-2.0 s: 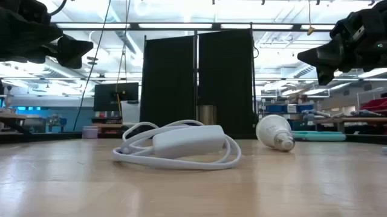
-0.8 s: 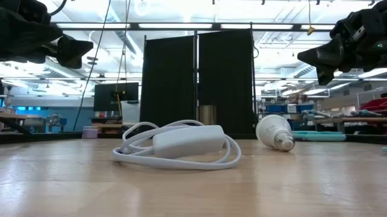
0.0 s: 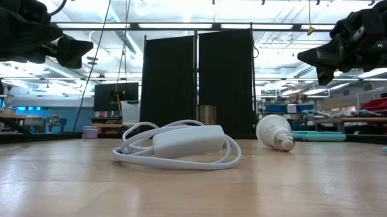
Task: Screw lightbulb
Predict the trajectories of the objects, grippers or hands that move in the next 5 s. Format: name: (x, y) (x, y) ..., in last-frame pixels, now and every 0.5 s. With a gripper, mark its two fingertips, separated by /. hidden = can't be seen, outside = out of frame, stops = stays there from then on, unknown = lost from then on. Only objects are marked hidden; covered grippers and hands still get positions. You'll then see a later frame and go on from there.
robot's left gripper: (91, 46)/(61, 33) (91, 46)/(61, 33) (97, 47)/(76, 36) (99, 47)/(81, 41) (99, 45)/(80, 28) (98, 25)/(84, 6) (101, 30)/(86, 5) (129, 40)/(124, 19) (146, 45)/(145, 22) (145, 47)/(148, 25) (144, 50)/(147, 29)
robot's right gripper: (298, 57)/(298, 57) (298, 57)/(298, 57) (298, 57)/(298, 57) (297, 55)/(297, 55) (296, 53)/(296, 53) (296, 58)/(296, 58) (296, 62)/(295, 62) (289, 53)/(286, 58) (269, 63)/(260, 64) (284, 103)/(264, 97) (298, 114)/(261, 101)

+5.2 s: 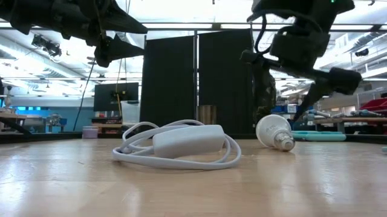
white light bulb: (275, 133) (273, 133) (273, 133) (287, 133) (296, 133) (299, 133) (295, 133) (292, 133) stops
robot's right gripper: (294, 122)/(258, 108) (292, 131)/(255, 116) (291, 133)/(254, 120) (305, 135)/(269, 125) (304, 134)/(281, 127) (292, 132)/(289, 129) (270, 127)/(274, 126) (269, 101)/(263, 102) (299, 117)/(281, 118) (293, 135)/(274, 132) (289, 150)/(268, 144)

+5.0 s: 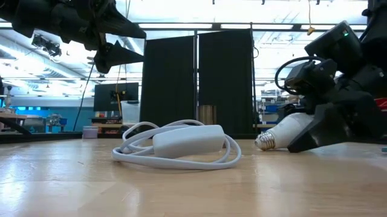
white light bulb: (289, 133) (288, 132) (280, 119) (270, 103) (256, 85) (240, 67) (234, 59) (225, 68) (225, 70) (227, 68) (231, 71)
brass lamp socket with round base: (207, 128) (207, 128) (207, 128) (207, 128) (207, 128) (207, 128) (209, 128) (212, 128) (222, 129) (234, 129) (238, 129)
robot's left gripper: (144, 57)/(145, 34) (144, 57)/(145, 33) (144, 57)/(145, 34) (152, 81)/(155, 66) (167, 97)/(172, 87) (189, 120)/(196, 121) (200, 123)/(206, 124) (206, 119)/(211, 119) (217, 116)/(223, 115) (229, 127)/(236, 127) (228, 128)/(235, 128)
robot's right gripper: (289, 150)/(268, 144) (287, 150)/(270, 145) (283, 145)/(268, 142) (259, 105)/(248, 105) (244, 89)/(237, 91) (227, 69)/(222, 73) (219, 58)/(215, 64) (211, 73)/(207, 78) (209, 76)/(206, 81) (219, 79)/(215, 83) (228, 83)/(223, 86)

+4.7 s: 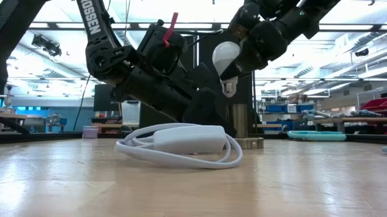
white light bulb: (228, 67) (233, 73) (236, 80) (239, 84) (242, 84) (243, 84) (243, 85) stops
brass lamp socket with round base: (238, 129) (238, 129) (238, 129) (239, 129) (241, 127) (243, 127) (244, 129) (245, 129) stops
robot's left gripper: (228, 127)/(236, 128) (228, 128)/(235, 128) (228, 128)/(235, 128) (228, 128)/(236, 127) (231, 124)/(239, 123) (232, 123)/(239, 122) (234, 121)/(241, 120) (234, 121)/(241, 120) (238, 114)/(246, 112) (238, 116)/(248, 117) (240, 114)/(250, 113)
robot's right gripper: (223, 78)/(219, 82) (229, 85)/(223, 88) (230, 93)/(225, 94) (232, 97)/(227, 97) (237, 104)/(231, 104) stops

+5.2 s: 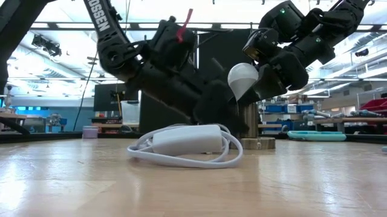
robot's left gripper: (240, 122)/(250, 122) (244, 116)/(254, 116) (242, 117)/(251, 117) (241, 118)/(250, 119) (241, 119)/(249, 120) (240, 119)/(249, 120) (239, 118)/(248, 119) (239, 118)/(248, 119) (239, 119)/(248, 119) stops
robot's right gripper: (239, 103)/(230, 104) (239, 103)/(230, 104) (239, 103)/(230, 104) (244, 95)/(236, 96) (245, 97)/(238, 99) (243, 96)/(238, 98) (242, 98)/(239, 99) (249, 101)/(242, 102) (254, 85)/(242, 87) (254, 93)/(239, 93) (248, 97)/(233, 97)

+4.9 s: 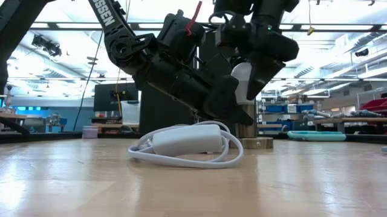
white light bulb: (246, 87) (246, 87) (245, 87) (242, 87) (241, 87) stops
robot's right gripper: (251, 97)/(235, 98) (246, 97)/(234, 98) (245, 98)/(236, 99) (234, 95)/(230, 96) (238, 88)/(229, 90) (259, 83)/(248, 86) (262, 106)/(251, 107) (252, 92)/(244, 100) (246, 97)/(239, 103) (250, 103)/(243, 108) (253, 107)/(247, 111)

